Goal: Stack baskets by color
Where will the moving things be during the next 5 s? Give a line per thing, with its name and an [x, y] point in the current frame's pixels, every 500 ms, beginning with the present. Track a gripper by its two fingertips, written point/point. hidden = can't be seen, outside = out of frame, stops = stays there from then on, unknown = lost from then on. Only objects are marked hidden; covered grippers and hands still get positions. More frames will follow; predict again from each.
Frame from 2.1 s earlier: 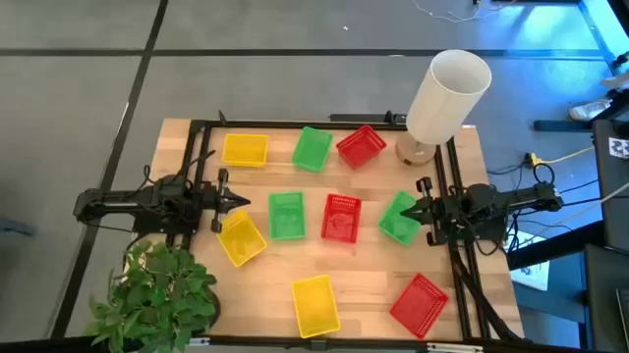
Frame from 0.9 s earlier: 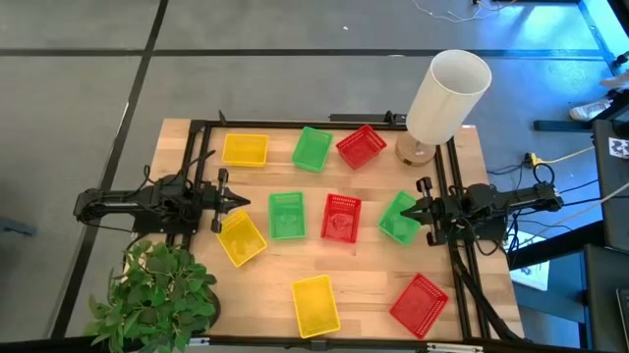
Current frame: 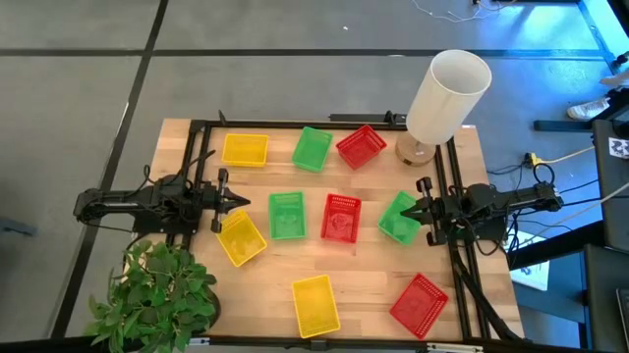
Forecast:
robot's left gripper: [250, 202]/[250, 202] [244, 192]/[244, 192] [237, 164]/[237, 164] [240, 162]/[240, 162] [241, 165]/[243, 169] [230, 179]/[233, 184] [233, 199]/[237, 203] [232, 205]/[237, 208] [237, 209]/[241, 213] [239, 211]/[243, 215] [240, 215]/[241, 215]

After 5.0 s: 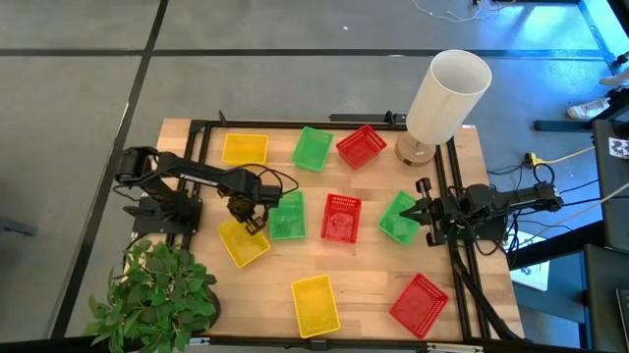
yellow plastic basket: [244, 238] [249, 219] [258, 185] [257, 158] [248, 144] [252, 148] [258, 157] stops
yellow plastic basket: [245, 150] [245, 150] [245, 150] [245, 150] [245, 150] [249, 152] [257, 160] stops
robot's left gripper: [240, 215]/[241, 215] [241, 193]/[242, 193] [245, 162]/[245, 162] [241, 140]/[241, 140] [228, 127]/[228, 127] [232, 134]/[232, 134] [240, 142]/[241, 142] [239, 142]/[243, 143] [255, 145]/[258, 147] [260, 166]/[262, 169] [250, 182]/[252, 186]
robot's right gripper: [400, 215]/[400, 214] [400, 215]/[400, 214] [400, 215]/[400, 214] [400, 215]/[400, 214] [400, 215]/[400, 214] [400, 215]/[400, 214] [400, 214]/[400, 214] [400, 214]/[400, 214] [404, 218]/[404, 217] [402, 205]/[402, 205] [360, 226]/[360, 226]

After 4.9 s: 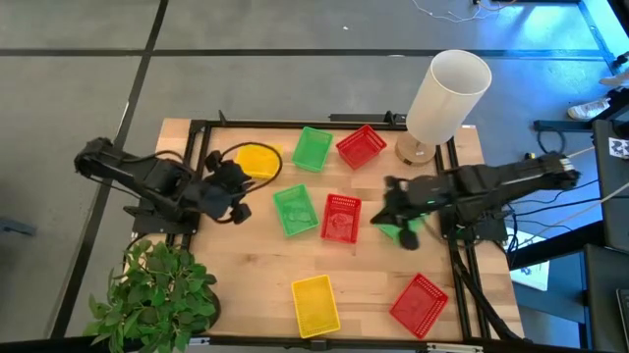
yellow plastic basket: [316, 306] [316, 306] [316, 306] [316, 305] [316, 305] [295, 285] [271, 233] [262, 160] [254, 142] [254, 147] [254, 154]
robot's left gripper: [253, 179]/[255, 183] [241, 189]/[242, 193] [235, 189]/[235, 193] [234, 191]/[235, 195] [234, 191]/[235, 196] [234, 191]/[235, 196] [234, 191]/[234, 195] [229, 181]/[230, 185] [227, 177]/[228, 181] [226, 178]/[226, 183] [226, 182]/[226, 187]
robot's right gripper: [370, 223]/[370, 223] [336, 248]/[335, 241] [322, 272]/[320, 262] [313, 282]/[311, 272] [315, 283]/[314, 274] [300, 268]/[300, 268] [286, 208]/[286, 207] [281, 149]/[281, 149] [268, 145]/[268, 145] [274, 145]/[274, 145] [274, 154]/[274, 154]

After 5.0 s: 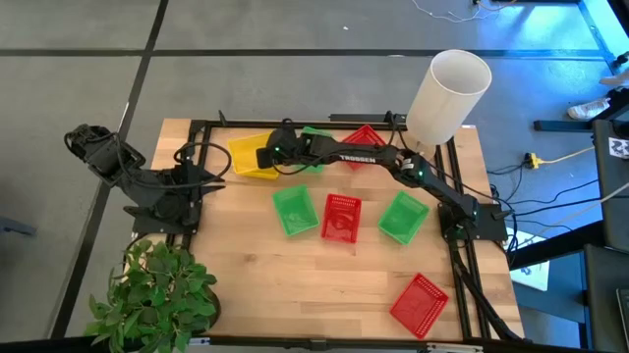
robot's left gripper: [226, 182]/[226, 187] [225, 182]/[226, 187] [225, 182]/[226, 187] [226, 182]/[226, 187] [226, 182]/[226, 187] [226, 182]/[226, 186] [225, 174]/[226, 179] [220, 144]/[222, 147] [229, 142]/[231, 145] [229, 154]/[232, 156] [233, 158]/[236, 161]
robot's right gripper: [274, 154]/[274, 154] [278, 158]/[279, 158] [274, 160]/[279, 159] [271, 159]/[276, 159] [268, 152]/[273, 151] [240, 145]/[243, 142] [236, 150]/[239, 146] [237, 148]/[239, 143] [273, 111]/[274, 104] [300, 102]/[302, 95] [302, 108]/[304, 100]

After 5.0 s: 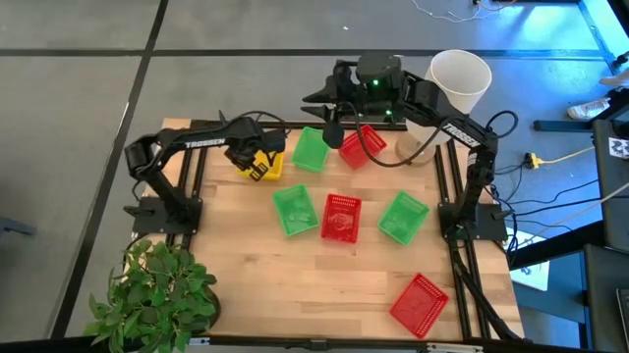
green plastic basket: [403, 218] [403, 218] [403, 218] [403, 218] [403, 218] [403, 218] [403, 218] [402, 219] [402, 219] [403, 215] [396, 197]
robot's left gripper: [233, 158]/[236, 161] [237, 155]/[240, 157] [240, 153]/[243, 155] [244, 165]/[246, 168] [240, 177]/[241, 180] [245, 176]/[246, 179] stops
robot's right gripper: [302, 108]/[304, 100] [309, 112]/[310, 104] [359, 145]/[359, 138] [356, 171]/[358, 165] [366, 210]/[369, 205] [391, 229]/[394, 224] [392, 234]/[394, 229] [388, 235]/[391, 230] [384, 237]/[387, 232] [381, 231]/[383, 227] [378, 214]/[378, 213]

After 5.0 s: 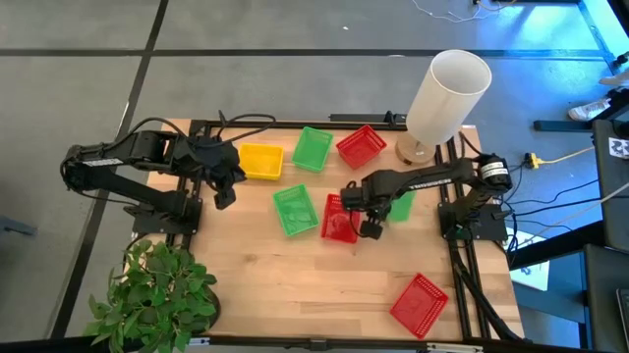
green plastic basket: [396, 197] [351, 152] [314, 130] [312, 144] [318, 150] [323, 151] [324, 151] [324, 150] stops
green plastic basket: [313, 149] [313, 149] [313, 149] [313, 149] [318, 152] [323, 153] stops
robot's right gripper: [378, 214]/[378, 213] [336, 172]/[336, 172] [300, 144]/[300, 144] [300, 153]/[300, 153] [309, 160]/[309, 160] [313, 163]/[314, 162] [311, 163]/[313, 159] [303, 147]/[306, 140] [301, 140]/[302, 139] [308, 147]/[308, 147] [307, 149]/[307, 149]

